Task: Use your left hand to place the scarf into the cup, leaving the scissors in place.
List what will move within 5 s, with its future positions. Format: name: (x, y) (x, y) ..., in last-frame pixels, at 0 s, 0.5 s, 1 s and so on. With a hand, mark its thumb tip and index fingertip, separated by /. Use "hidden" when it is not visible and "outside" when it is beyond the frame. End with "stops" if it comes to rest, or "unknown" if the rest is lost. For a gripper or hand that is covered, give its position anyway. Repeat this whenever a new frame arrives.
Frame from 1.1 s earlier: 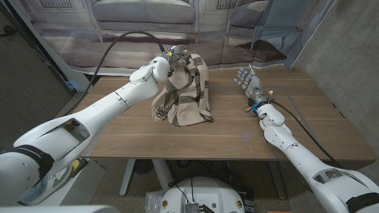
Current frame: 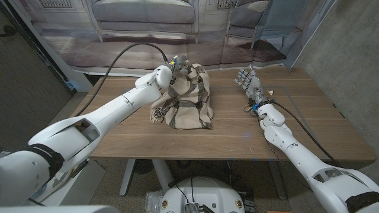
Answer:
beige plaid scarf: (185, 99) (186, 101) (188, 104) stops
left robot hand: (188, 73)/(191, 69) (188, 78)/(192, 73) (189, 81)/(193, 76) (189, 83)/(193, 78) (189, 84)/(193, 79) (190, 84)/(193, 80) (190, 84)/(193, 79) (191, 83)/(192, 79) (192, 82)/(192, 78) (194, 81)/(193, 78) (196, 81)/(194, 77)

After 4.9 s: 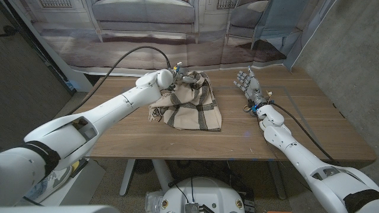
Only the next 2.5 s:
left robot hand: (196, 81)/(194, 78) (197, 80)/(194, 76) (198, 79)/(194, 75) (198, 78)/(194, 73) (197, 73)/(192, 70) (195, 69)/(189, 66)

